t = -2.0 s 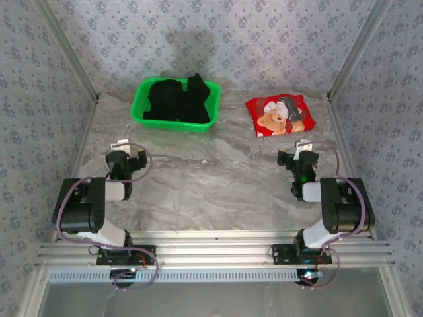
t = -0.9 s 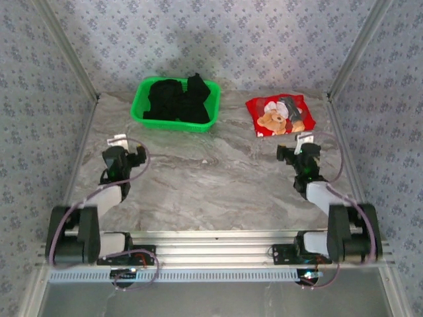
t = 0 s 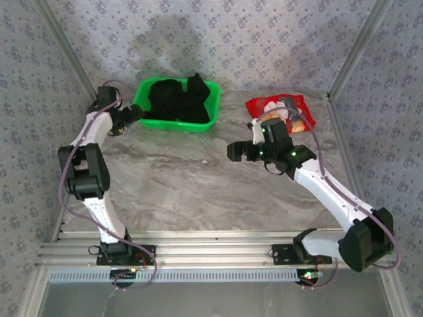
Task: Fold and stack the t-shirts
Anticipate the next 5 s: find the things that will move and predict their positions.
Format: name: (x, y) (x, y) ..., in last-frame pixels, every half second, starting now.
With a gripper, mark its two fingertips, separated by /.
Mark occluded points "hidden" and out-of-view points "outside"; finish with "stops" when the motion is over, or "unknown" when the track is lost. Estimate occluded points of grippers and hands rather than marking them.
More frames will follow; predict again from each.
green plastic basket: (176, 104) (176, 104) (176, 120) (194, 155) (193, 168) (185, 165) (152, 141) (138, 131) (134, 131) (129, 131) (124, 130)
black t-shirt: (178, 102) (178, 102) (180, 118) (196, 154) (195, 166) (194, 150) (206, 101) (259, 123) (260, 139) (260, 155) (260, 166)
robot's left gripper: (123, 127)/(139, 115) (132, 123)/(141, 117) (134, 133)/(137, 131) (141, 154)/(143, 153) (139, 169)/(140, 168) (136, 172)/(137, 171) (102, 155)/(102, 154) (94, 151)/(94, 150) (96, 156)/(96, 155) (100, 177)/(95, 153) (143, 138)/(152, 129)
robot's right gripper: (229, 150)/(250, 148) (219, 153)/(240, 149) (199, 125)/(220, 122) (186, 139)/(206, 137) (187, 153)/(195, 151) (182, 126)/(182, 126) (239, 60)/(240, 60) (287, 92)/(287, 92) (262, 129)/(262, 129) (248, 135)/(249, 135) (248, 140)/(249, 140)

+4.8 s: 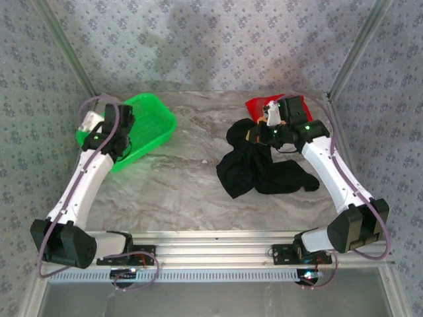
green plastic basket: (127, 131) (119, 129) (111, 127) stops
black t-shirt: (260, 165) (259, 168) (259, 171) (251, 167) (244, 163) (241, 161) (241, 161) (241, 161) (241, 161) (241, 161) (227, 127)
robot's left gripper: (109, 142)/(120, 118) (167, 142)/(172, 138) (159, 121)/(164, 117) (179, 138)/(191, 128) (191, 152)/(203, 142) (202, 134)/(210, 127) (212, 139)/(218, 133) (203, 141)/(210, 136) (209, 138)/(216, 134) (217, 132)/(217, 132) (208, 69)/(208, 69)
robot's right gripper: (248, 138)/(249, 138) (248, 140)/(248, 140) (243, 148)/(244, 148) (227, 142)/(229, 143) (223, 132)/(224, 132) (230, 134)/(231, 135) (230, 135)/(230, 135) (230, 135)/(230, 135) (230, 135)/(230, 136) (229, 136)/(230, 136) (237, 113)/(253, 120)

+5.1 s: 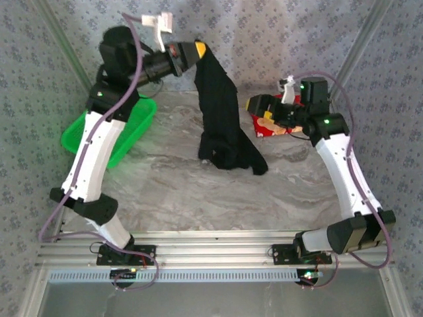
black t-shirt: (224, 119) (197, 115) (195, 119) (191, 123) (180, 125) (189, 118) (197, 134) (213, 167) (220, 170) (222, 168) (222, 168)
robot's left gripper: (203, 47)/(203, 47) (207, 39)/(207, 39) (197, 46)/(197, 46) (170, 57)/(170, 57) (139, 60)/(139, 60) (118, 53)/(118, 53) (103, 59)/(103, 59) (146, 101)/(146, 101) (157, 110)/(157, 110) (152, 96)/(165, 90) (142, 171)/(157, 158)
robot's right gripper: (247, 106)/(262, 114) (257, 131)/(273, 141) (228, 154)/(243, 163) (217, 140)/(228, 148) (224, 141)/(225, 141) (264, 89)/(264, 89) (296, 97)/(296, 97) (290, 117)/(290, 117) (285, 114)/(286, 114) (277, 98)/(288, 102) (268, 140)/(285, 146)

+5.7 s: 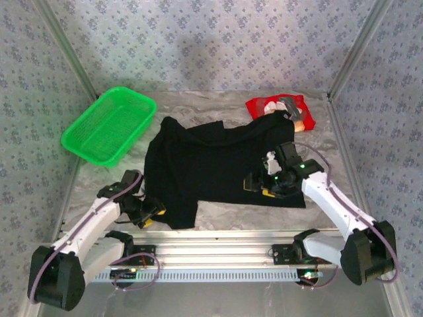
robot's left gripper: (152, 221)/(162, 213) (161, 206)/(163, 204) (159, 193)/(168, 186) (152, 216)/(159, 208) (160, 206)/(160, 205) (152, 210)/(161, 200) (151, 223)/(160, 215) (163, 197)/(163, 196) (174, 185)/(175, 184) (174, 171)/(184, 161) (155, 202)/(162, 189)
robot's right gripper: (246, 188)/(263, 193) (222, 190)/(239, 192) (211, 187)/(227, 187) (198, 190)/(214, 189) (202, 185)/(217, 185) (207, 184)/(222, 184) (208, 182)/(223, 182) (209, 181)/(224, 181) (211, 181)/(226, 182) stops

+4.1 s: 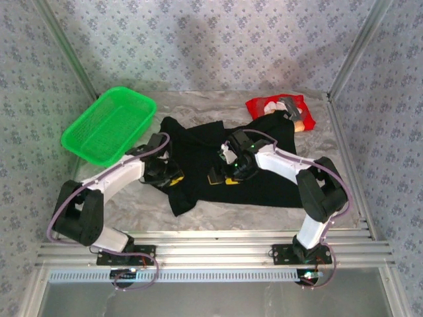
robot's left gripper: (178, 181)/(181, 178) (163, 172)/(172, 160) (156, 208)/(163, 195) (159, 208)/(165, 195) (159, 208)/(169, 197) (169, 189)/(180, 181) (176, 179)/(186, 173) (169, 194)/(179, 187) (170, 204)/(179, 196) (165, 205)/(174, 197) (172, 191)/(178, 184)

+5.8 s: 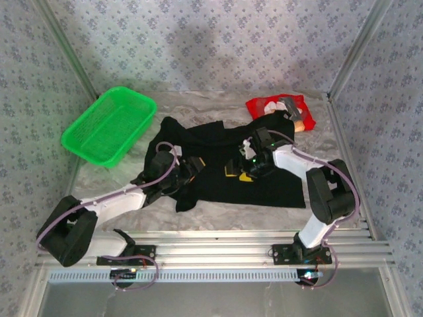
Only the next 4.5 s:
robot's left gripper: (198, 170)/(204, 164) (168, 175)/(174, 165) (173, 188)/(181, 177) (181, 181)/(188, 171) (186, 176)/(190, 172) (187, 183)/(187, 183) (177, 159)/(177, 159) (162, 173)/(162, 173) (161, 178)/(161, 178) (160, 179)/(160, 179)
robot's right gripper: (226, 175)/(239, 179) (230, 173)/(243, 178) (230, 175)/(244, 179) (232, 177)/(245, 182) (234, 176)/(247, 180) (255, 172)/(268, 179) (285, 179)/(297, 191) (301, 191)/(311, 203) (301, 197)/(308, 205) (303, 200)/(307, 204)

